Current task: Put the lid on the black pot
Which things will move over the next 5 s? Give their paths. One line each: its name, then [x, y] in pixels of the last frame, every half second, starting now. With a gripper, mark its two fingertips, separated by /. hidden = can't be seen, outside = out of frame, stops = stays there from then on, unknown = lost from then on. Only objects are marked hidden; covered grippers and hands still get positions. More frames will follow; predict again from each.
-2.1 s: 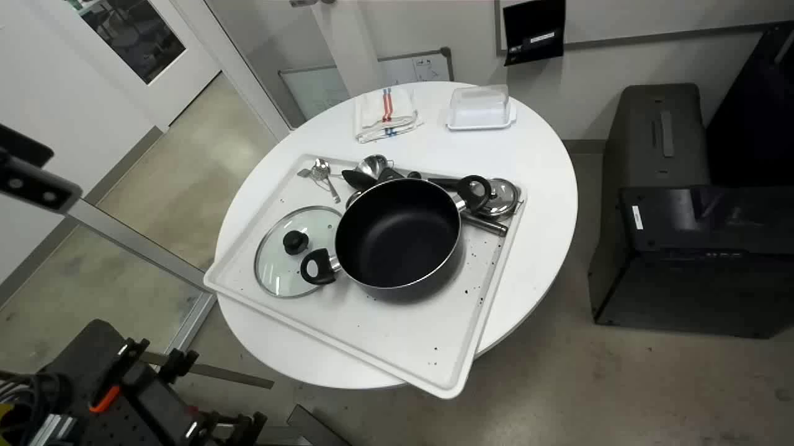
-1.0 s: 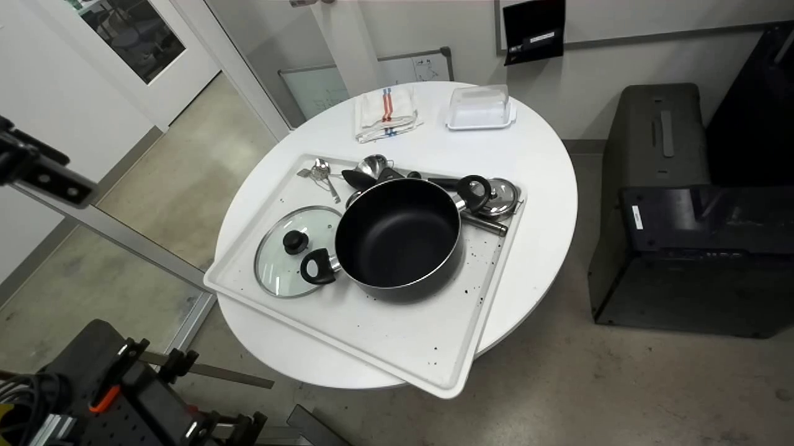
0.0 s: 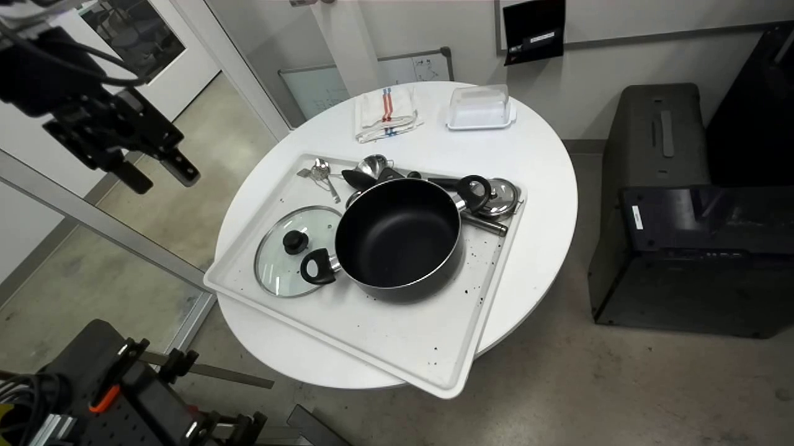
gripper: [195, 181]/[152, 189] [240, 186]/[197, 202] [267, 188]/[227, 205] [291, 197]/[253, 215] [301, 218]/[264, 237] [304, 237]/[269, 259] [305, 230]/[273, 253] [306, 228]/[275, 252] [306, 232]/[278, 253] [304, 237]/[287, 250] [304, 235]/[288, 248]

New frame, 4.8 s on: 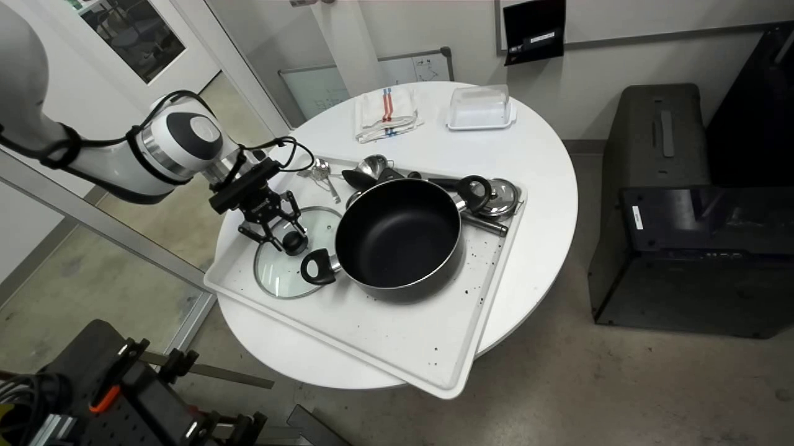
glass lid with black knob: [300, 253] [301, 244] [290, 230] [273, 217] [266, 199] [283, 191] [320, 177] [346, 187] [363, 208] [378, 216] [387, 221]
gripper: [304, 237]/[288, 249] [303, 229]/[288, 242] [291, 215]/[276, 230] [270, 202]/[255, 218] [262, 183]/[245, 200] [279, 178]/[259, 189] [315, 165]/[293, 171] [344, 177]/[321, 178] [363, 201]/[340, 197] [380, 208]/[358, 203] [389, 213]/[368, 207]

